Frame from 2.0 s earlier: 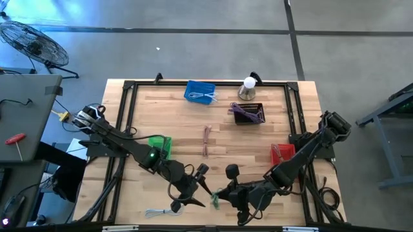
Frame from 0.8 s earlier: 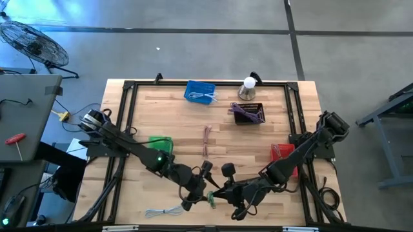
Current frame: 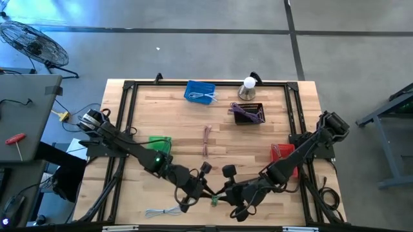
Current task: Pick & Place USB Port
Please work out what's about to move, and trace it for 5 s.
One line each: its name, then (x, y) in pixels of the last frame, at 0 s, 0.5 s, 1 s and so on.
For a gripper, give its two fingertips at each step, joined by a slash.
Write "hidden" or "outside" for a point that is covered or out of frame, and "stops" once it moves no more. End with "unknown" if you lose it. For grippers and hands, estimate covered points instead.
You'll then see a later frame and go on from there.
green coiled USB cable: (216, 198) (203, 163) (165, 150) (158, 147) (159, 148) (159, 150) stops
robot's left gripper: (217, 195)/(216, 196) (201, 162)/(201, 162) (156, 144)/(156, 144) (157, 152)/(157, 152) (156, 150)/(156, 151) (157, 149)/(159, 152) (164, 153)/(167, 158) (167, 151)/(171, 162) (163, 154)/(168, 165) stops
robot's right gripper: (214, 197)/(214, 195) (222, 201)/(220, 195) (221, 196)/(220, 191) (221, 195)/(220, 189) (220, 193)/(219, 187) (220, 193)/(219, 187) (220, 195)/(220, 189) (211, 169)/(211, 163) (203, 140)/(207, 135) (200, 144)/(203, 140) (202, 146)/(206, 142)

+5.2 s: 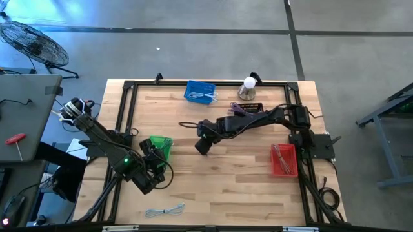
pink coiled USB cable: hidden hidden hidden (206, 140) hidden (187, 151) (222, 164) (259, 164) (277, 158) stops
robot's right gripper: (203, 143)/(207, 139) (203, 145)/(207, 141) (203, 144)/(206, 140) (204, 146)/(207, 143) (206, 142)/(207, 141) (194, 152)/(194, 152) (229, 165)/(230, 164) (259, 171)/(259, 171) (286, 159)/(286, 159) (286, 160)/(287, 160) (279, 162)/(283, 160)

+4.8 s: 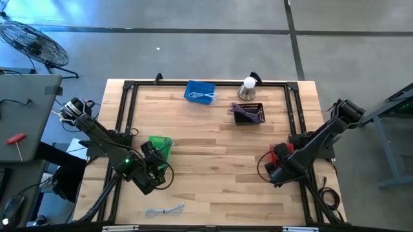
light blue coiled USB cable: (164, 211) (164, 211) (164, 211) (164, 211) (164, 211) (164, 211) (164, 211) (165, 208) (170, 195) (176, 181) (190, 140)
robot's left gripper: (165, 155)/(169, 166) (165, 155)/(169, 166) (164, 156)/(168, 167) (165, 187)/(165, 199) (163, 202)/(165, 213) (160, 208)/(163, 218) (161, 207)/(164, 218) (162, 209)/(162, 210) (162, 203)/(162, 203) (169, 180)/(169, 180) (186, 124)/(186, 124)
robot's right gripper: (282, 161)/(284, 160) (276, 164)/(281, 161) (264, 159)/(268, 156) (250, 164)/(253, 160) (249, 161)/(252, 156) (248, 157)/(250, 152) (248, 163)/(249, 158) (243, 173)/(244, 167) stops

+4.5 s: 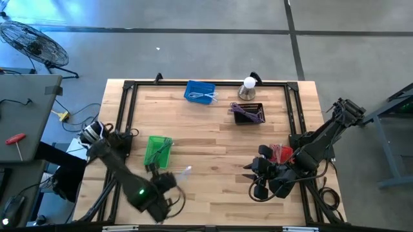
light blue coiled USB cable: (176, 181) (190, 140) (204, 99) (206, 91) (204, 92) stops
robot's left gripper: (169, 180)/(169, 180) (186, 124)/(186, 124) (201, 92)/(201, 92) (201, 88)/(201, 88) (201, 91)/(201, 91) (200, 92)/(200, 92) (198, 94)/(198, 95) (196, 91)/(197, 96) (196, 97)/(196, 103) (188, 120)/(188, 120) (156, 113)/(156, 113)
robot's right gripper: (243, 175)/(244, 169) (242, 173)/(243, 167) (241, 166)/(243, 160) (241, 163)/(243, 157) (241, 163)/(243, 157) (239, 163)/(241, 158) (238, 164)/(240, 159) (238, 164)/(240, 159) (234, 165)/(235, 159) (236, 165)/(236, 165) (267, 146)/(267, 146)

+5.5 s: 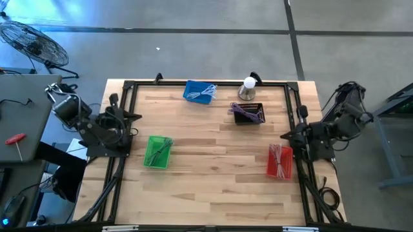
robot's left gripper: (143, 116)/(143, 116) (146, 124)/(146, 124) (150, 137)/(150, 137) (153, 146)/(153, 146) (151, 160)/(151, 160) (153, 160)/(153, 160) (156, 155)/(156, 155) (156, 154)/(156, 154) (157, 154)/(157, 154) (159, 150)/(159, 150) (164, 141)/(164, 141)
robot's right gripper: (279, 137)/(279, 137) (282, 141)/(282, 141) (277, 150)/(277, 150) (273, 156)/(273, 156) (274, 163)/(274, 163) (267, 158)/(267, 158) (263, 150)/(263, 150) (261, 146)/(261, 146) stops

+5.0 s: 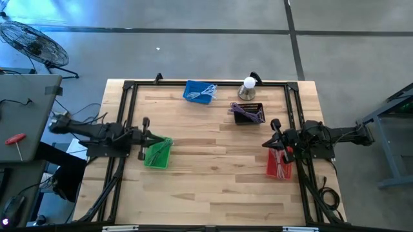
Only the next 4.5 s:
robot's left gripper: (164, 141)/(164, 141) (165, 134)/(165, 134) stops
robot's right gripper: (262, 145)/(262, 145) (262, 146)/(262, 146) (260, 143)/(260, 143) (260, 143)/(260, 143) (260, 143)/(260, 143) (260, 140)/(260, 140) (261, 138)/(261, 138) (259, 133)/(259, 133) stops

